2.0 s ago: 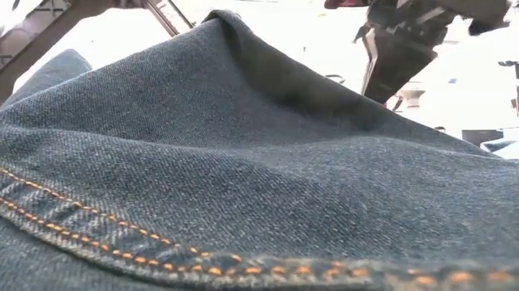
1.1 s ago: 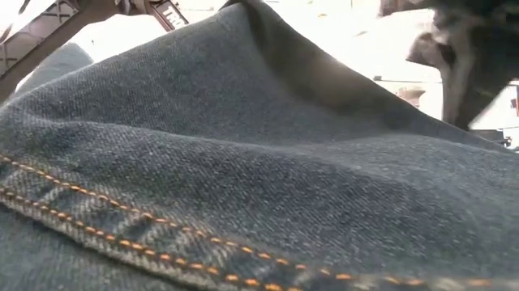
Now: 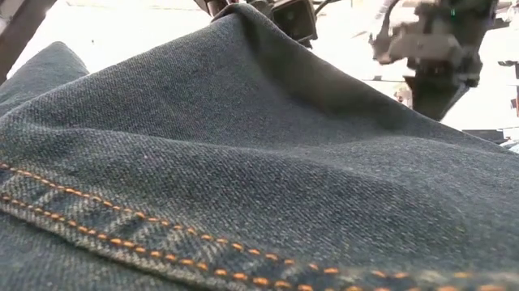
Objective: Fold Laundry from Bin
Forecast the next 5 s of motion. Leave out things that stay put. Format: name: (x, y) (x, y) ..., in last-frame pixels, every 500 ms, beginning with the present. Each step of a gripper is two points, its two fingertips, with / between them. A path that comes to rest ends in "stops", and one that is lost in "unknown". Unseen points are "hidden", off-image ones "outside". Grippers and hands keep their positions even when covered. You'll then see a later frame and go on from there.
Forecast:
dark blue jeans: (251, 171) (251, 173) (256, 179) (256, 183) (256, 183) (256, 180) (256, 178) (253, 175) (250, 171) stops
robot's left gripper: (270, 65)/(267, 56) (249, 115)/(249, 115) (213, 134)/(213, 134) (224, 31)/(224, 31) outside outside outside outside outside outside outside
robot's right gripper: (410, 147)/(410, 147) (390, 180)/(390, 180) (367, 189)/(367, 189) (336, 153)/(337, 153) (295, 97)/(293, 102) (325, 170)/(312, 162) (313, 110)/(313, 110) (344, 104)/(343, 104) (390, 141)/(382, 142) outside outside

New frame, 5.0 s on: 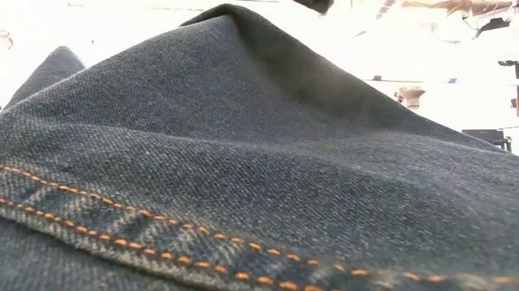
dark blue jeans: (250, 171) (250, 173) (250, 172) (248, 176) (246, 167) (239, 122) (225, 140) (231, 144) stops
robot's left gripper: outside outside outside outside outside outside outside outside (109, 51)/(118, 40) (116, 116)/(129, 105) (121, 108)/(134, 99)
robot's right gripper: outside outside/(256, 50) (331, 3)/(324, 41) (316, 45)/(309, 73) (283, 86)/(283, 87) outside (313, 47)/(313, 47) (316, 26)/(316, 46) outside/(326, 16) outside/(326, 12) outside/(326, 10)

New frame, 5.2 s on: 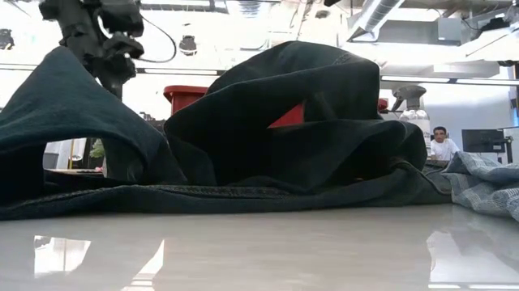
dark blue jeans: (231, 144) (232, 144) (232, 144) (232, 144) (232, 144) (232, 144) (228, 140) (239, 135) (255, 129) (259, 128) (261, 128)
robot's left gripper: (107, 118)/(121, 108) (109, 142)/(126, 130) (145, 113)/(145, 113) (95, 94)/(100, 90) (87, 125)/(113, 109) (111, 162)/(140, 138) (168, 104)/(169, 103) outside outside outside outside
robot's right gripper: outside/(325, 10) outside/(325, 10) outside/(325, 10) outside/(328, 12) outside/(327, 11) outside/(325, 14) outside/(321, 18) outside (223, 8)/(234, 35) (214, 0)/(219, 29) outside/(211, 25)

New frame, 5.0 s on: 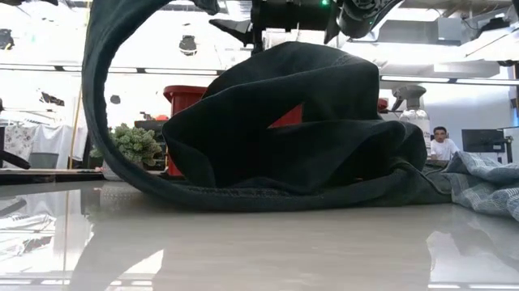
dark blue jeans: (261, 128) (258, 129) (256, 127) (246, 133) (231, 140) (240, 149) stops
robot's left gripper: outside outside outside outside outside outside outside outside (1, 62)/outside outside outside
robot's right gripper: outside/(211, 25) outside/(196, 9) outside outside outside outside outside outside outside outside outside

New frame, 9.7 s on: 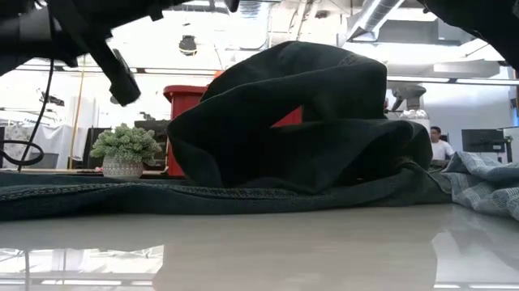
dark blue jeans: (244, 151) (244, 151) (244, 151) (244, 151) (244, 151) (244, 151) (244, 151) (244, 152) (243, 152) (235, 151) (210, 146)
robot's right gripper: outside outside outside outside outside (373, 72)/(375, 72) (422, 65)/(427, 67) (386, 138)/(413, 154) (361, 171)/(386, 184) (336, 117)/(339, 120) outside

